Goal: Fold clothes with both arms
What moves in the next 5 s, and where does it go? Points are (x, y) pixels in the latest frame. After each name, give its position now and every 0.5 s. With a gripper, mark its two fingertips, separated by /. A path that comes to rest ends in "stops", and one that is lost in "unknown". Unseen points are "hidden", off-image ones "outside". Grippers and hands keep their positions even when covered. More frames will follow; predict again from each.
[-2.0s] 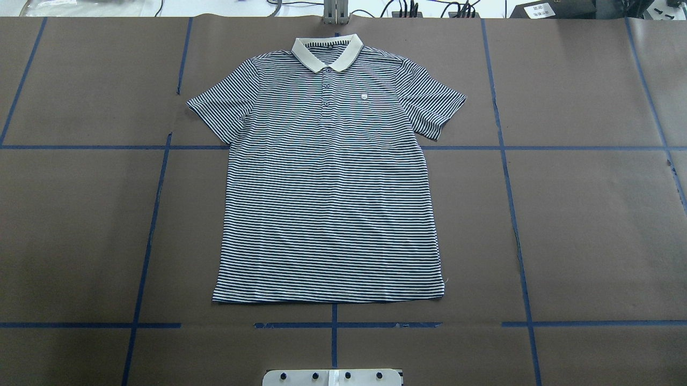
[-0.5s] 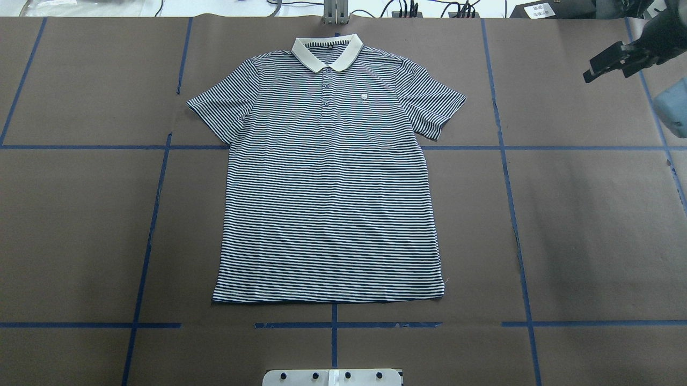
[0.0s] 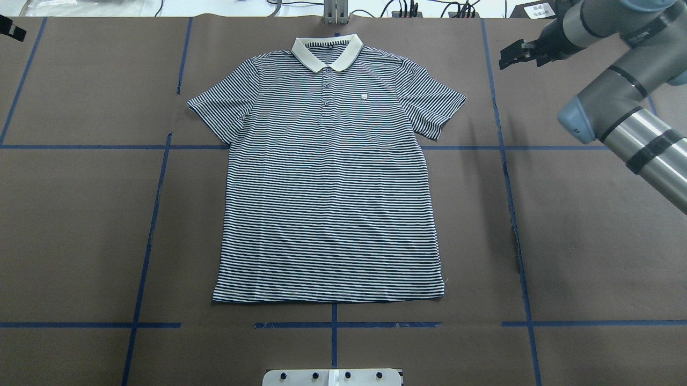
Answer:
robot's left gripper: outside/(24, 37) (15, 23)/(53, 33) (17, 21)/(55, 31) (18, 21)/(55, 31) (17, 21)/(55, 31) (18, 20)/(55, 30) (18, 19)/(56, 28) (18, 16)/(56, 27) (22, 12)/(60, 20) (70, 18)/(112, 22) (145, 69)/(183, 61)
robot's right gripper: (500, 66)/(534, 64) (458, 86)/(491, 81) (450, 97)/(480, 92) (448, 103)/(478, 98) (450, 104)/(469, 100) (451, 97)/(452, 97) (421, 92)/(422, 92) (375, 79)/(376, 79) (360, 84)/(374, 80) (331, 82)/(367, 81) (366, 80)/(406, 84)

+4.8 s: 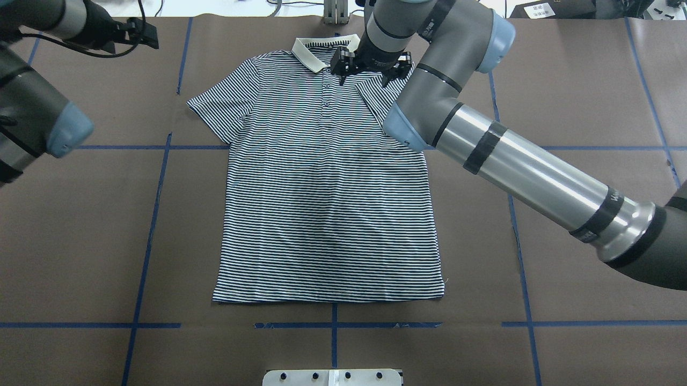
robot's left gripper: (116, 49)/(157, 45) (161, 81)/(197, 73) (173, 95)/(208, 89) (180, 102)/(212, 97) (188, 102)/(206, 100) (204, 101)/(204, 101) (238, 77)/(239, 76) (280, 63)/(280, 62) (285, 76)/(299, 71) (256, 84)/(291, 71) (198, 118)/(237, 112)
robot's right gripper: (343, 82)/(382, 84) (392, 79)/(432, 84) (405, 80)/(445, 85) (406, 81)/(446, 86) (407, 81)/(446, 86) (408, 82)/(447, 85) (405, 81)/(444, 85) (409, 85)/(448, 89) (416, 90)/(456, 93) (418, 104)/(458, 107) (418, 171)/(458, 177)

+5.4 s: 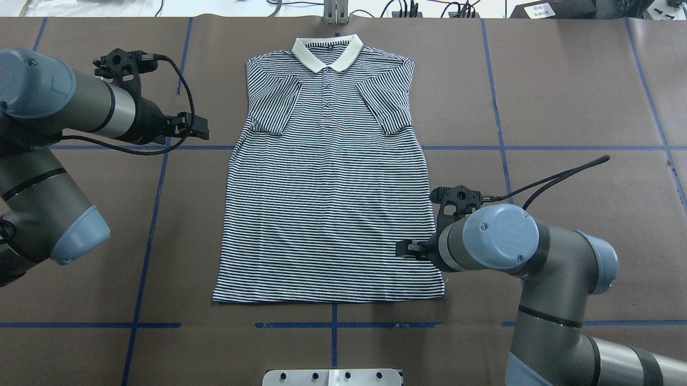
robot's left gripper: (168, 138)/(207, 135) (168, 136)/(208, 130) (170, 136)/(210, 129) (171, 136)/(211, 129) (172, 137)/(212, 129) (177, 206)/(216, 192) (195, 285)/(234, 265) (208, 289)/(246, 270) (204, 291)/(242, 272) (209, 289)/(239, 274) (223, 284)/(231, 280)
robot's right gripper: (407, 250)/(448, 254) (409, 276)/(451, 281) (417, 280)/(455, 284) (430, 282)/(443, 283) (434, 281)/(434, 281) (428, 279)/(428, 279) (422, 277)/(422, 277) stops

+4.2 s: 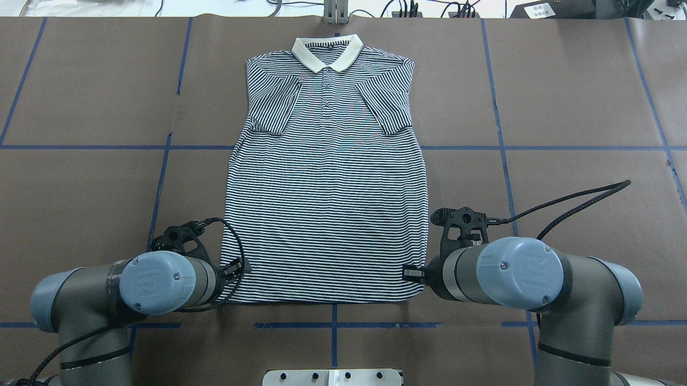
striped polo shirt: (326, 179) (326, 179) (326, 179) (326, 179) (326, 179) (326, 179) (326, 179) (326, 179) (326, 179) (326, 187) (327, 201)
robot's left gripper: (205, 291)/(241, 273) (219, 285)/(233, 278) (221, 285)/(231, 280) (210, 289)/(230, 279) (208, 292)/(229, 281) (210, 296)/(229, 286) (214, 294)/(224, 289) (217, 293)/(217, 293) (212, 294)/(212, 294) (211, 298)/(211, 298) (198, 351)/(198, 351)
robot's right gripper: (420, 277)/(420, 277) (421, 275)/(422, 275) (421, 273)/(422, 273) (421, 273)/(422, 273) (421, 273)/(421, 273) (421, 270)/(422, 271) (421, 270)/(422, 270) (422, 269)/(422, 270) (422, 270)/(423, 270) (427, 278)/(427, 278) (462, 321)/(463, 321)

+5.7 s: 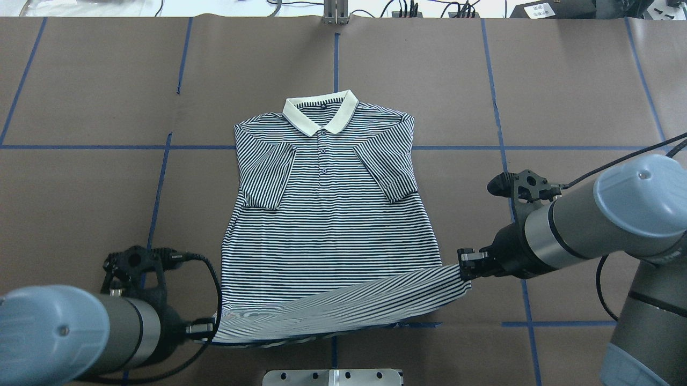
striped polo shirt: (328, 222) (326, 196) (327, 179) (324, 175) (324, 172) stops
robot's left gripper: (192, 332)/(192, 332) (184, 228)/(184, 228) (196, 181)/(196, 181) (205, 143)/(205, 143) (207, 140)/(207, 140) (211, 135)/(211, 135) (205, 121)/(205, 121) (208, 118)/(208, 118) (211, 116)/(218, 115) (198, 117)/(231, 111) (200, 116)/(238, 108)
robot's right gripper: (462, 274)/(462, 274) (430, 194)/(431, 194) (430, 134)/(431, 134) (417, 120)/(417, 120) (413, 109)/(414, 109) (415, 100)/(415, 100) (409, 100)/(410, 100) (406, 99)/(406, 99) (401, 99)/(407, 100) (397, 106)/(425, 110) (398, 152)/(436, 161)

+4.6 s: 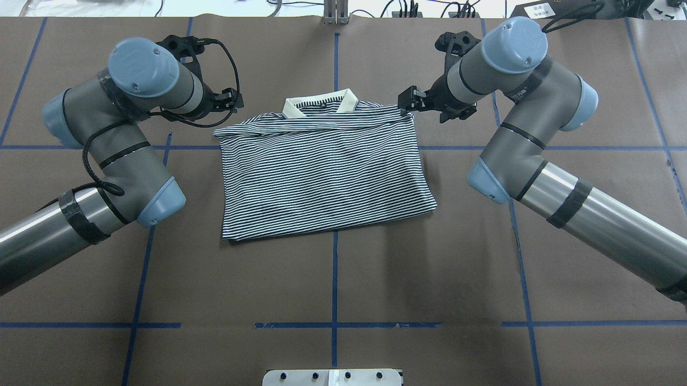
striped polo shirt: (323, 168) (323, 168) (323, 168) (323, 168) (323, 168) (328, 172) (346, 192) (387, 244) (397, 259) stops
robot's left gripper: (195, 117)/(234, 110) (202, 118)/(241, 109) (208, 118)/(247, 109) (210, 119)/(249, 110) (210, 118)/(249, 109) (211, 118)/(250, 109) (213, 119)/(253, 110) (217, 122)/(256, 113) (223, 131)/(263, 120) (240, 215)/(281, 198) (263, 289)/(301, 268)
robot's right gripper: (403, 114)/(435, 119) (393, 168)/(431, 177) (396, 190)/(434, 197) (405, 196)/(442, 203) (413, 200)/(432, 203) (422, 205)/(423, 205) (444, 236)/(446, 236) (478, 321)/(480, 321) (482, 341)/(507, 343) (452, 283)/(500, 290) (435, 236)/(482, 245)

